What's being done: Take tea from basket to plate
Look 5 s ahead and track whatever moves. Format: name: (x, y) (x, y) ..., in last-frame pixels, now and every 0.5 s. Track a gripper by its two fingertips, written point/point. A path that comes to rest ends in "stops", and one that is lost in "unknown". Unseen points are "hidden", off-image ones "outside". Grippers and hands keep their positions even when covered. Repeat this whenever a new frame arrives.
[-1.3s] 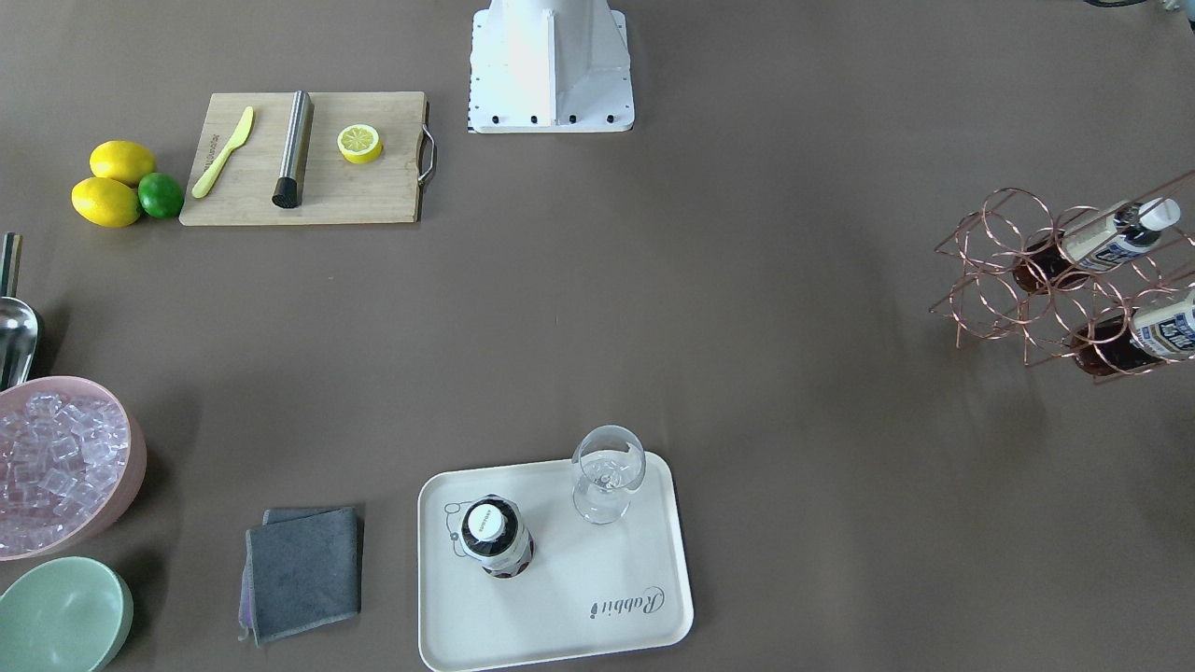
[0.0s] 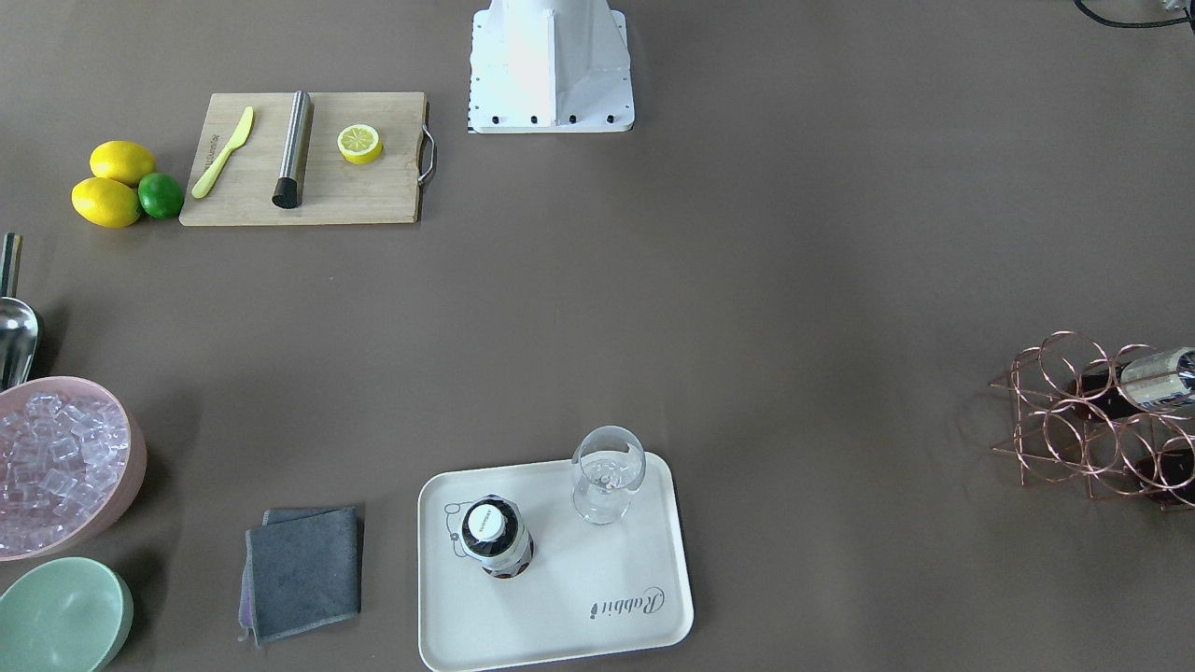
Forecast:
copper wire bottle basket: (1113, 420) (1094, 437) (1090, 435) (1100, 413) (1093, 415) (1087, 417) stops
tea bottle: (1146, 383) (1119, 398) (1113, 396) (1131, 375) (1123, 376) (1116, 377) stops
tea bottle: (1188, 474) (1171, 488) (1169, 484) (1182, 460) (1176, 458) (1171, 455) stops
robot's left gripper: outside outside outside outside outside outside outside outside (1151, 227)/outside outside outside

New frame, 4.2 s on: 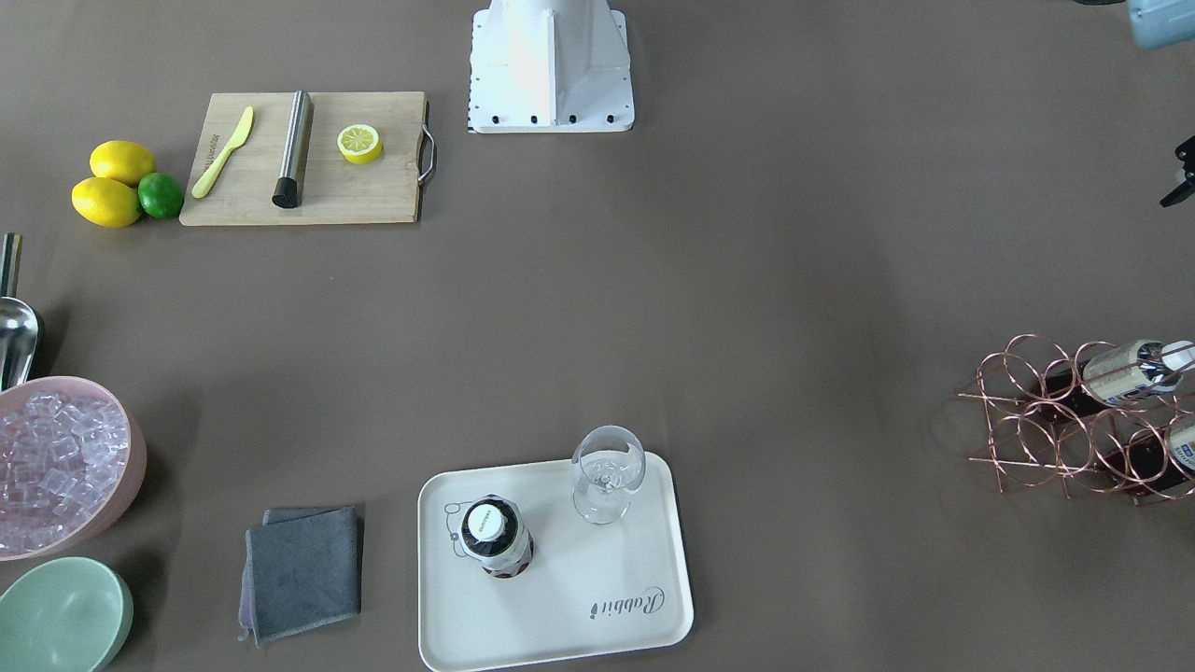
robot's left gripper: (1163, 210)/outside outside outside outside outside outside outside outside stops

